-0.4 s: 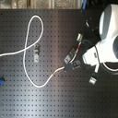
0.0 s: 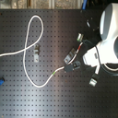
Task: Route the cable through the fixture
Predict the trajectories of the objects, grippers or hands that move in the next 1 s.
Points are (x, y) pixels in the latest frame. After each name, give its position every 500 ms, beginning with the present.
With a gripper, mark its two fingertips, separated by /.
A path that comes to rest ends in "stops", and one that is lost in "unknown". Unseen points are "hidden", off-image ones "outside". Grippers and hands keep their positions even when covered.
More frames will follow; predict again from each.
robot's right gripper: (96, 53)/(96, 53) (98, 51)/(99, 51) (98, 50)/(99, 50)

